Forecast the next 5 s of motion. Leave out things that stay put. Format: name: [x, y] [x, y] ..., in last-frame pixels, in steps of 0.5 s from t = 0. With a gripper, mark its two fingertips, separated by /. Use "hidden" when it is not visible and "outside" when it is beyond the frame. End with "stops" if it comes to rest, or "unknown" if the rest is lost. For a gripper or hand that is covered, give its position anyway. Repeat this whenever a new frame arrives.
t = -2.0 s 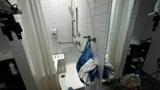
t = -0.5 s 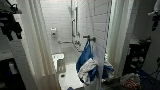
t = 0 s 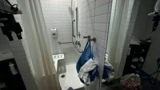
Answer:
gripper: [21, 40]/[13, 41] [21, 40]/[13, 41] [23, 40]/[16, 41] [34, 42]/[29, 43] [44, 47]/[39, 47] [49, 51]/[44, 51] [54, 54]/[49, 53] [57, 55]/[54, 53] [62, 56]/[62, 53] [67, 59]/[69, 55] [69, 60]/[72, 57]

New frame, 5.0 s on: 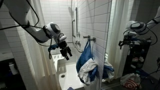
gripper: [69, 60]/[72, 57] [71, 62]/[74, 59] [72, 64]/[73, 61] [73, 64]/[71, 61] [76, 63]/[74, 60] [79, 65]/[77, 61] [81, 67]/[79, 63] [80, 67]/[79, 62] stops

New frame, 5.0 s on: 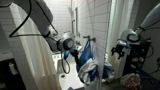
gripper: [80, 67]/[78, 62] [80, 67]/[79, 62] [80, 67]/[79, 62] [81, 65]/[80, 60] [84, 65]/[82, 59] [87, 64]/[85, 59] [88, 65]/[86, 59] [89, 64]/[88, 60] [88, 62]/[88, 62] [89, 61]/[89, 61] [90, 60]/[90, 60]

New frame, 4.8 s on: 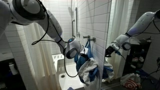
white towel: [88, 70] [88, 69] [88, 69] [88, 69] [87, 70] [86, 71] [86, 72] [86, 72] [84, 72] stops
gripper: [90, 60]/[90, 60] [90, 59]/[90, 59] [89, 57]/[89, 57] [88, 58]/[88, 58] [87, 63]/[87, 63] [86, 66]/[85, 66] [85, 66]/[85, 66] [84, 65]/[83, 65] [82, 61]/[82, 61] stops

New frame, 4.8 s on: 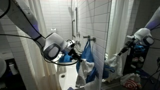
white towel: [84, 72] [84, 72] [84, 71] [81, 67] [72, 57] [61, 48] [51, 42] [49, 45] [49, 54] [48, 57] [49, 57]
gripper: [82, 61]/[82, 61] [82, 61]/[82, 61] [82, 62]/[82, 62] [79, 55]/[79, 55] [69, 42]/[69, 42] [58, 35]/[57, 35] [48, 26]/[48, 26] [43, 29]/[42, 29] [44, 42]/[44, 42] stops

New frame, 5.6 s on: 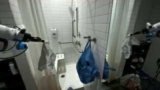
white towel: [47, 57] [47, 57] [48, 57] [48, 57] [47, 57] [49, 57] [53, 56] [58, 53] [65, 51] [71, 48] [73, 44]
gripper: [44, 42]/[44, 42] [44, 42]/[43, 42] [43, 42]/[43, 42] [43, 42]/[43, 42] [43, 42]/[43, 42] [44, 42]/[44, 42] [49, 40]/[48, 40] [54, 38]/[54, 38] [61, 34]/[61, 34] [68, 30]/[68, 30] [71, 25]/[71, 25]

